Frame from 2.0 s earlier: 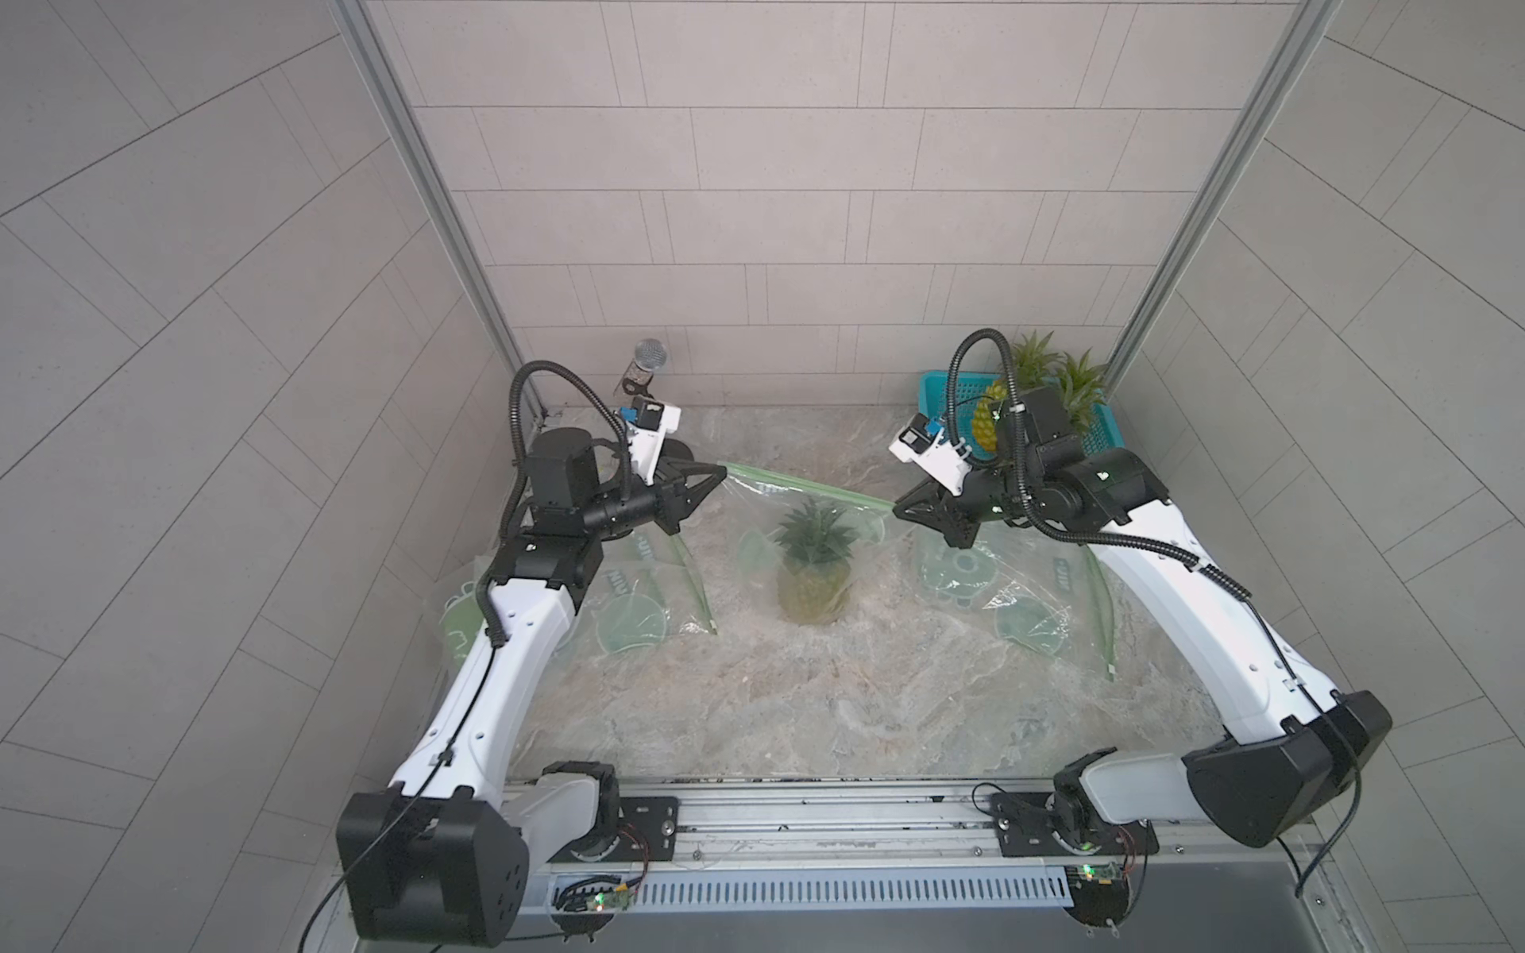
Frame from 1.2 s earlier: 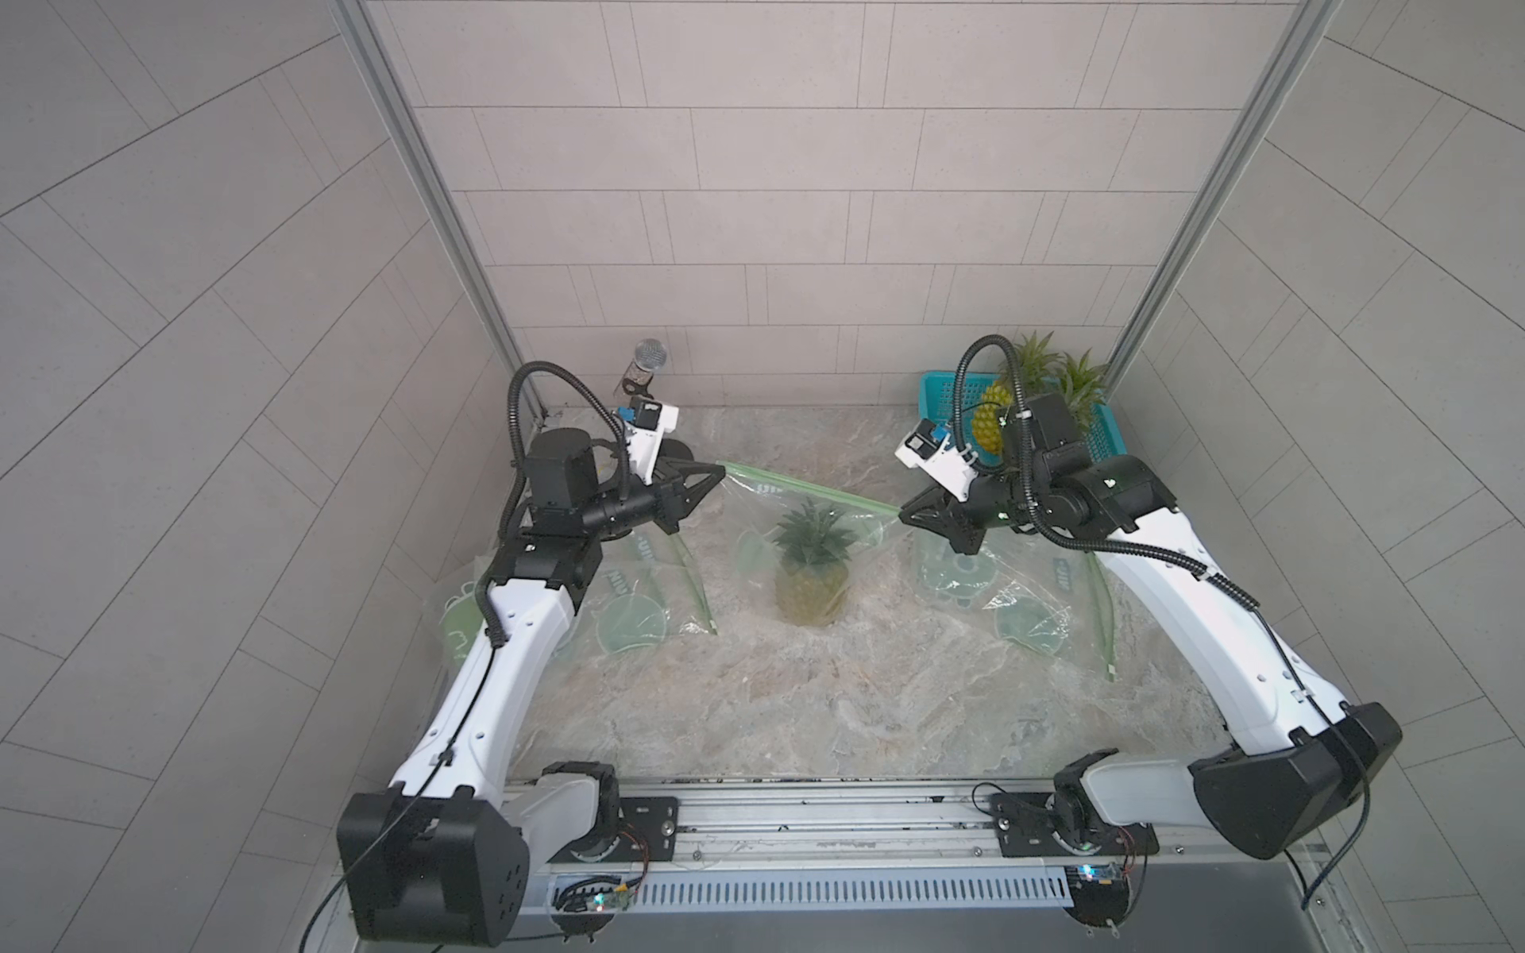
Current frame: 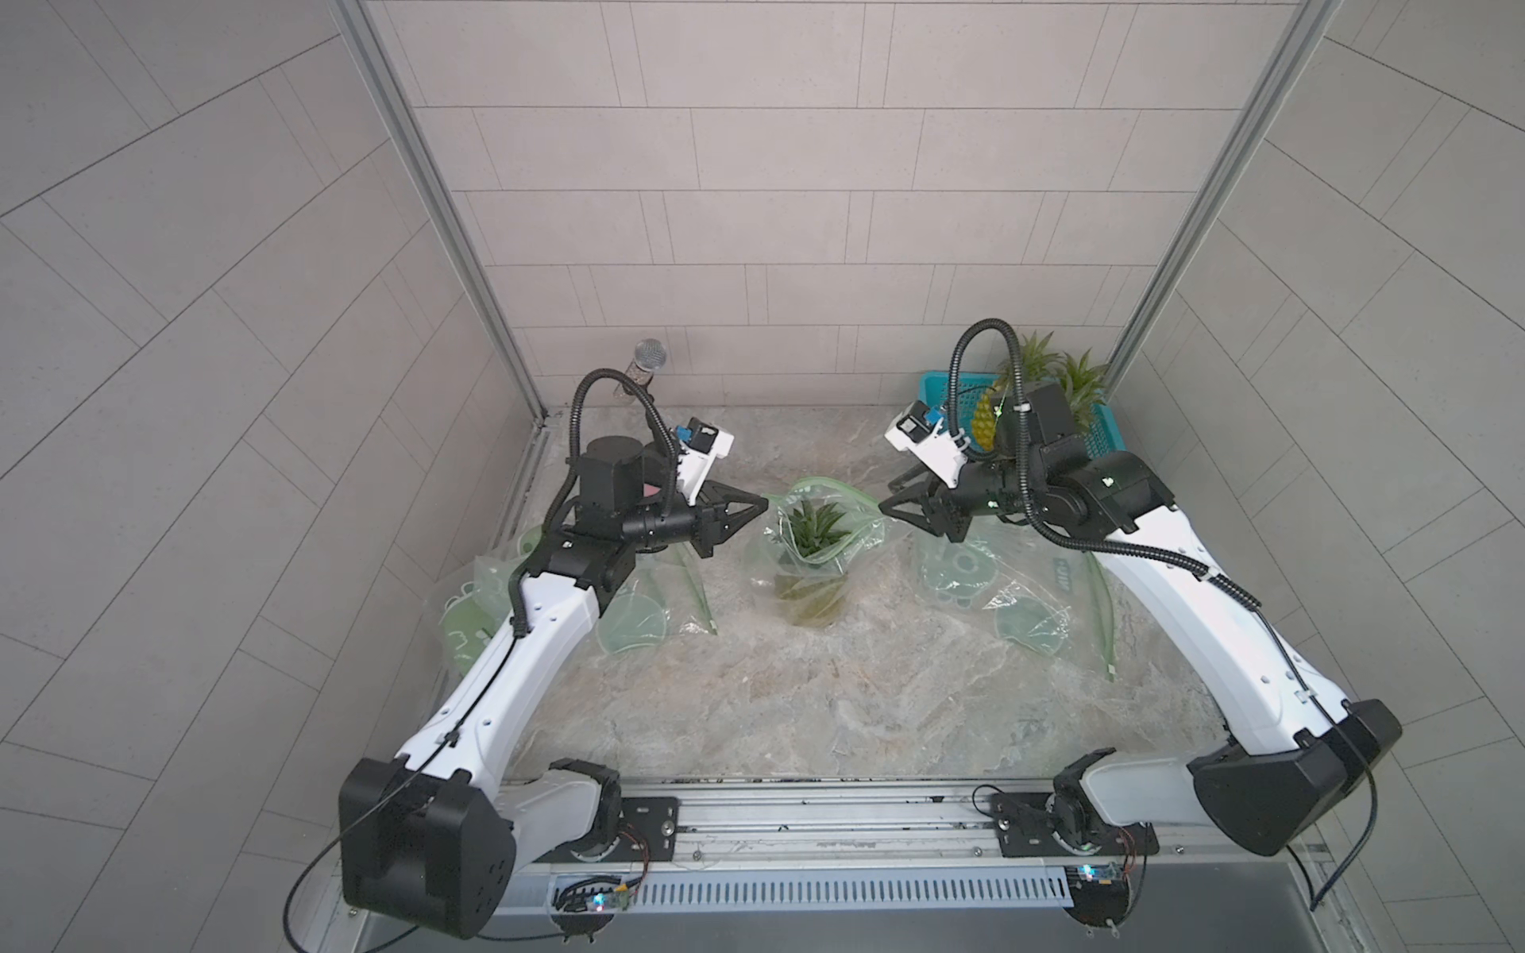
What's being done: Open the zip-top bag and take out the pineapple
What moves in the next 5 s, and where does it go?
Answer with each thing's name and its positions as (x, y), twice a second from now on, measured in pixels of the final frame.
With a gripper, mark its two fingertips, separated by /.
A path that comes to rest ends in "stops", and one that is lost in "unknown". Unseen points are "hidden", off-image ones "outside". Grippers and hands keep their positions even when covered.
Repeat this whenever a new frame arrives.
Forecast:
pineapple: (813, 567) (813, 567) (813, 567) (810, 569) (810, 569) (813, 567) (834, 537) (841, 512) (832, 477) stops
clear zip-top bag with green seal: (815, 553) (813, 553) (813, 555) (815, 557) (815, 560) (808, 562) (822, 534) (826, 506) (819, 468) stops
left gripper: (767, 500)/(767, 507) (767, 503)/(767, 507) (765, 503)/(765, 510) (765, 505)/(765, 510) (765, 505)/(765, 510) (755, 496)/(767, 512) (706, 472)/(714, 482) (682, 482)/(699, 488) (685, 480)/(706, 483) (703, 472)/(727, 474) (712, 465)/(736, 465)
right gripper: (889, 486)/(879, 507) (822, 503)/(820, 527) (815, 510)/(817, 536) (807, 516)/(811, 542) (801, 519)/(808, 543) (803, 517)/(808, 529) (855, 491)/(857, 501) (869, 454)/(871, 465) (875, 415)/(878, 427) (870, 407)/(872, 419) (870, 400)/(872, 412)

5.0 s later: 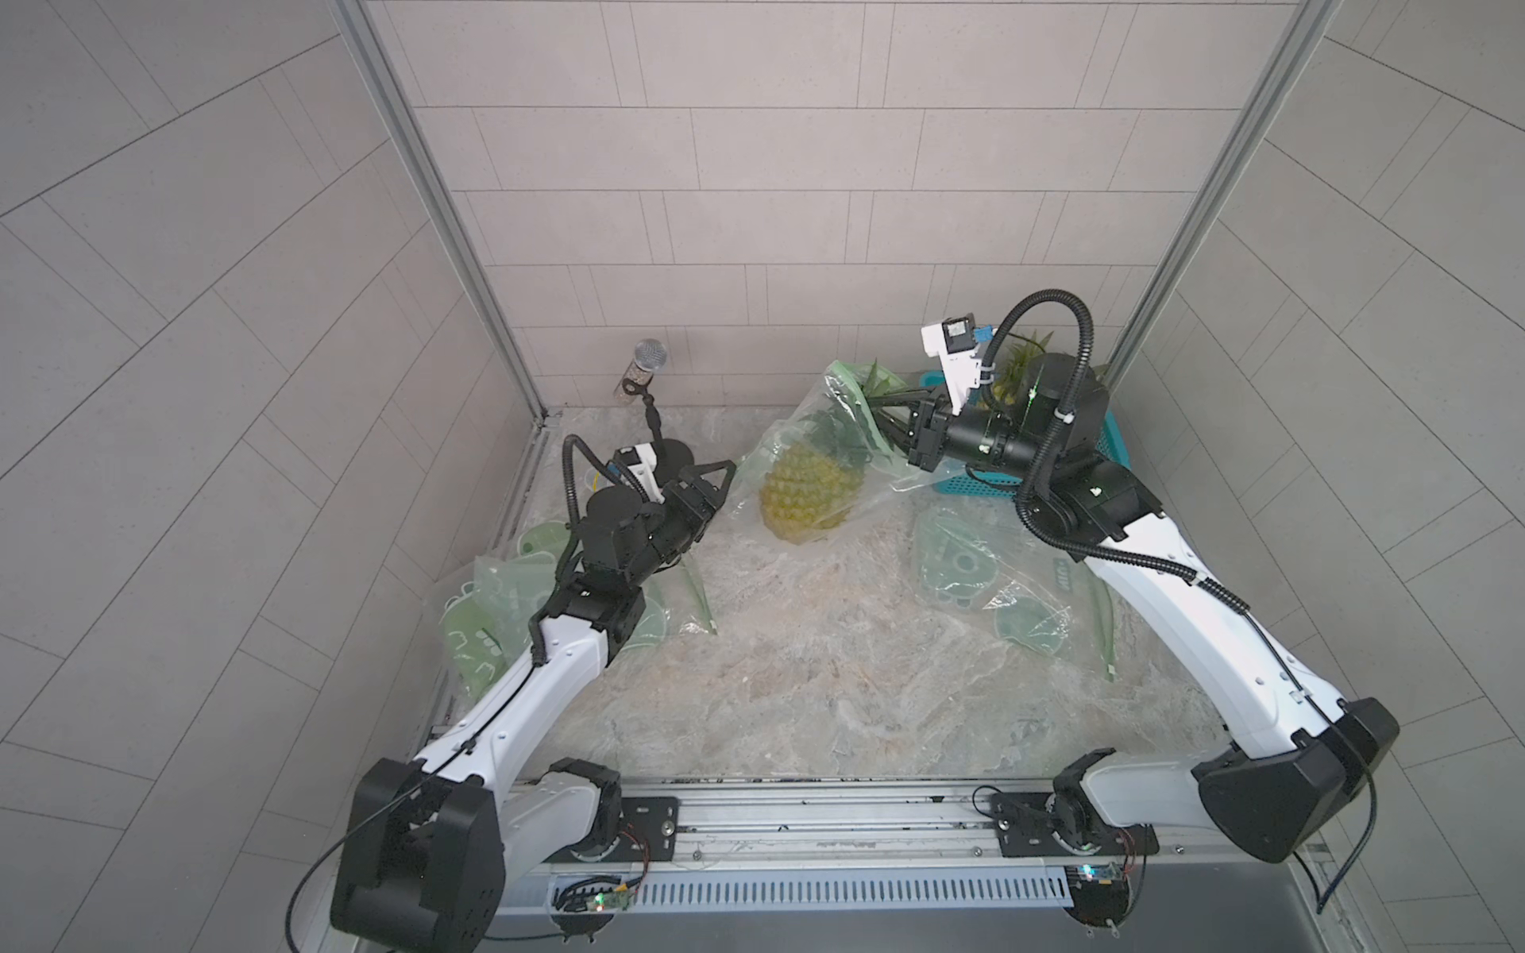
pineapple: (827, 467) (827, 464) (829, 464) (833, 473) (840, 476) (849, 468) (858, 461) (866, 457) (873, 459) (880, 456) (883, 450)
clear zip-top bag with green seal: (820, 457) (821, 454) (823, 455) (822, 465) (814, 477) (807, 484) (802, 489) (798, 493) (795, 493) (790, 495) (782, 498)
left gripper: (712, 465)/(736, 465) (720, 462)/(732, 463) (725, 467)/(730, 471) (722, 490)/(727, 494) (710, 510)/(713, 515) (701, 520)/(705, 525) (698, 522)/(702, 527) (697, 522)/(701, 527) (688, 522)/(692, 527) (680, 523)/(684, 527) (677, 527)/(682, 532)
right gripper: (870, 400)/(872, 412) (876, 396)/(878, 408) (877, 396)/(880, 408) (874, 407)/(877, 418) (879, 413)/(881, 423) (890, 409)/(893, 419) (906, 403)/(908, 413) (919, 399)/(921, 409) (922, 402)/(925, 411) stops

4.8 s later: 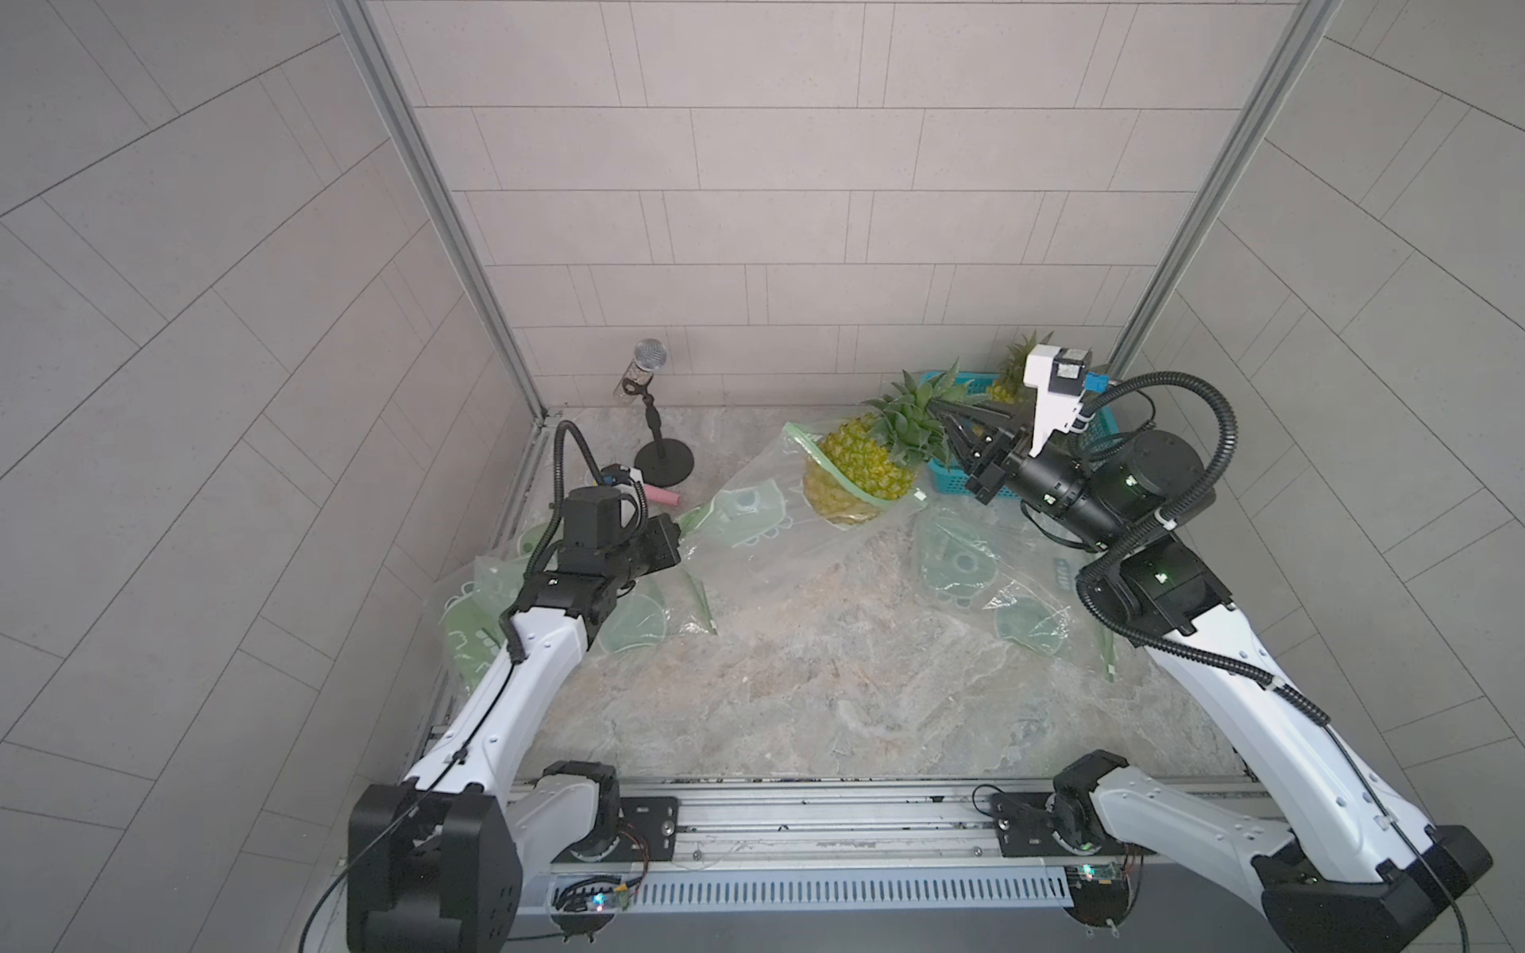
pineapple: (884, 450) (883, 451) (894, 452) (887, 447) (873, 443) (862, 442) (858, 446) (892, 451) (927, 456) (966, 460) (987, 461)
clear zip-top bag with green seal: (784, 498) (779, 498) (776, 500) (774, 502) (776, 501) (782, 501) (789, 505) (790, 534) (791, 564) (790, 542) (793, 523)
left gripper: (677, 524)/(682, 529) (674, 531)/(679, 536) (662, 529)/(667, 534) (665, 532)/(670, 537) (667, 532)/(672, 537) (675, 532)/(680, 537) (686, 534)/(691, 538) (688, 524)/(693, 529) (691, 514)/(695, 519) (691, 495)/(696, 500) (685, 476)/(694, 481)
right gripper: (929, 400)/(932, 410) (938, 399)/(940, 408) (943, 402)/(945, 411) (944, 402)/(947, 411) (937, 395)/(940, 405) (925, 388)/(927, 397) (917, 384)/(920, 393) (940, 391)/(942, 401) (963, 399)/(965, 408) (991, 406)/(992, 415) (1007, 412)/(1007, 421)

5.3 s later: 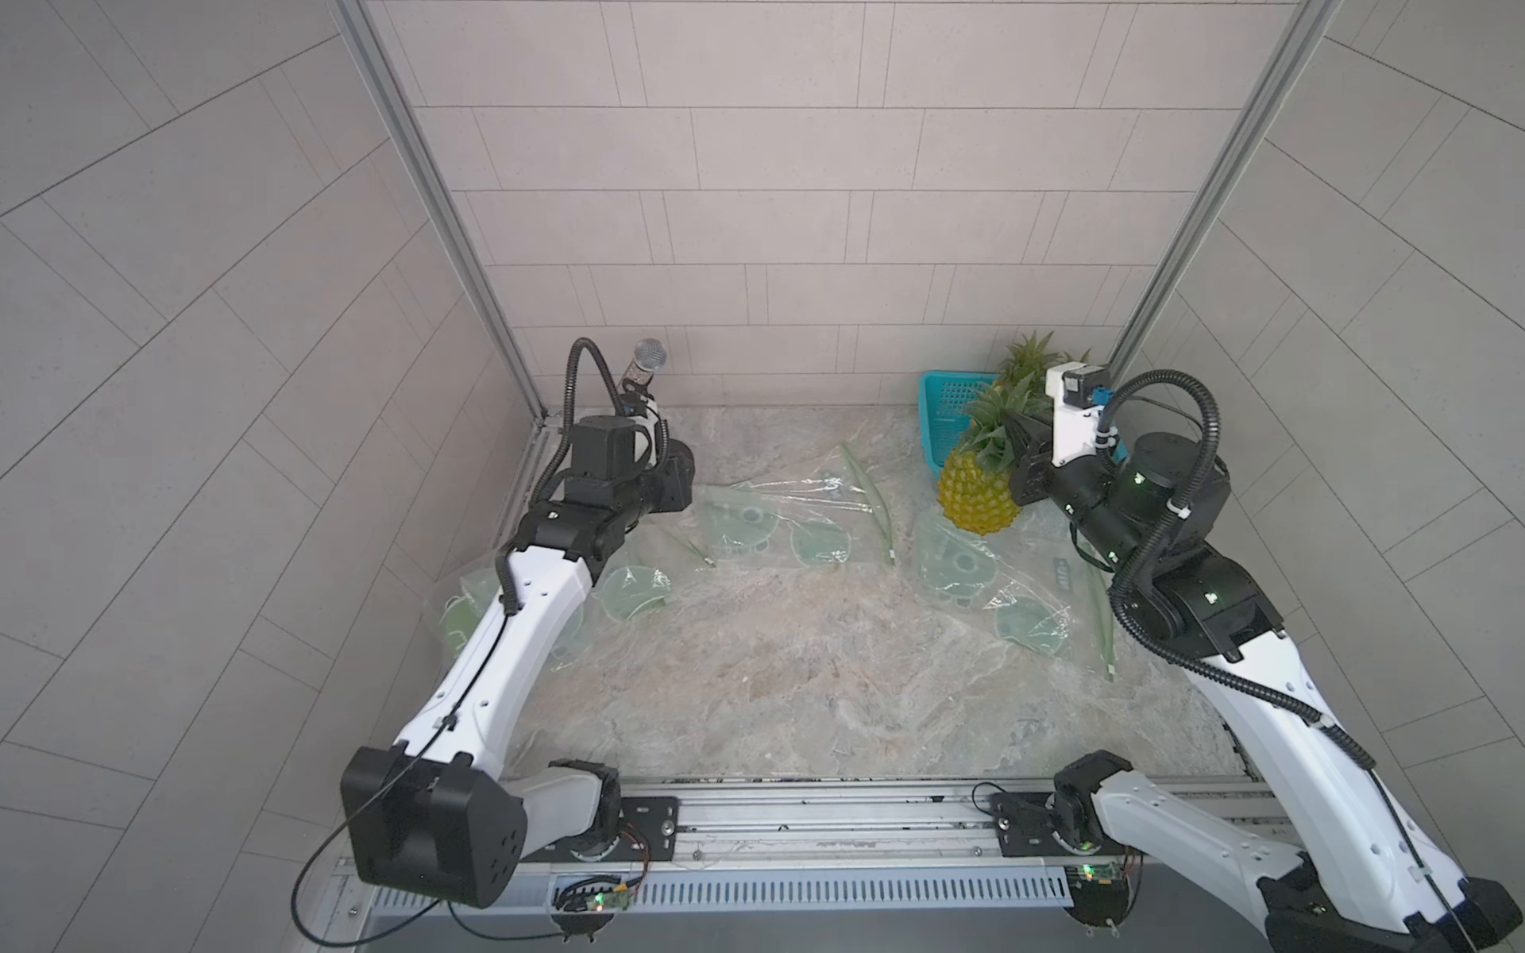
pineapple: (989, 462) (991, 434) (982, 421) (981, 405) (975, 412) (975, 417) stops
left gripper: (677, 465)/(691, 469) (675, 482)/(697, 485) (674, 486)/(698, 488) (672, 486)/(696, 488) (672, 486)/(696, 488) (672, 486)/(696, 488) (672, 486)/(696, 488) (672, 486)/(696, 488) (672, 486)/(696, 488) (671, 486)/(694, 488) (657, 489)/(681, 492)
right gripper: (1006, 415)/(1006, 424) (1017, 397)/(1017, 406) (1008, 387)/(1008, 397) (1001, 378)/(1001, 387) (987, 384)/(987, 393) (984, 391)/(984, 400) (979, 412)/(984, 422) (977, 415)/(994, 424) (982, 406)/(1002, 416) (1001, 407)/(1023, 416) (1020, 455)/(1046, 460)

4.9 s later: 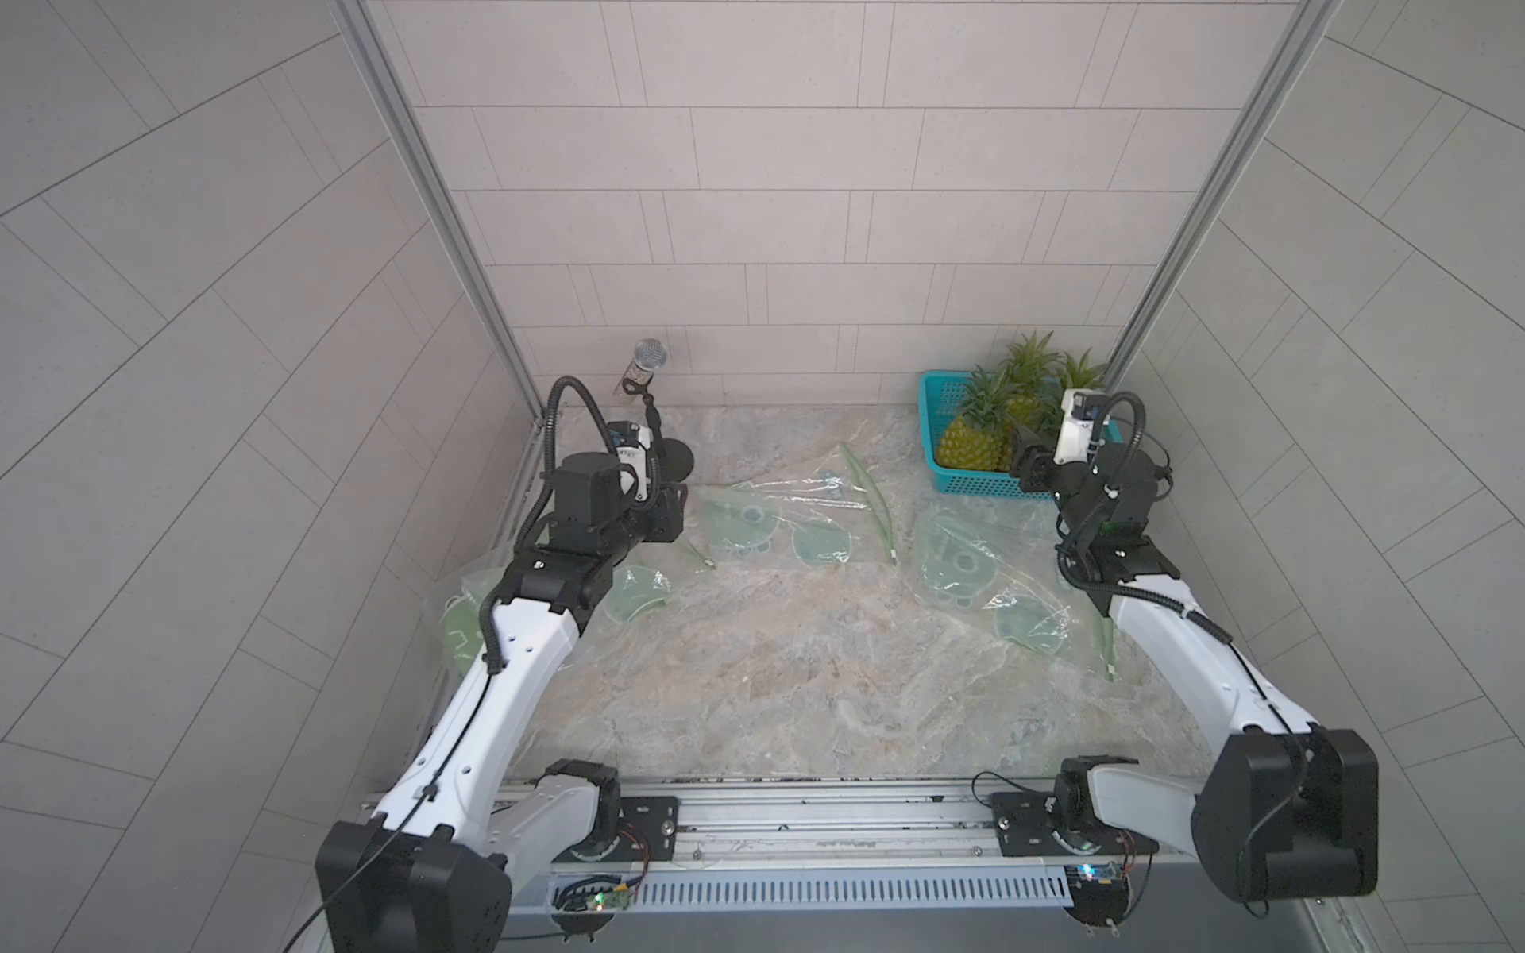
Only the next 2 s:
left gripper: (662, 486)/(686, 488) (619, 510)/(646, 512) (605, 533)/(637, 535) (628, 532)/(665, 532) (633, 535)/(668, 535)
right gripper: (1017, 450)/(1044, 455) (1034, 488)/(1063, 496) (1034, 516)/(1065, 523) (1028, 528)/(1061, 533) (1013, 539)/(1046, 544)

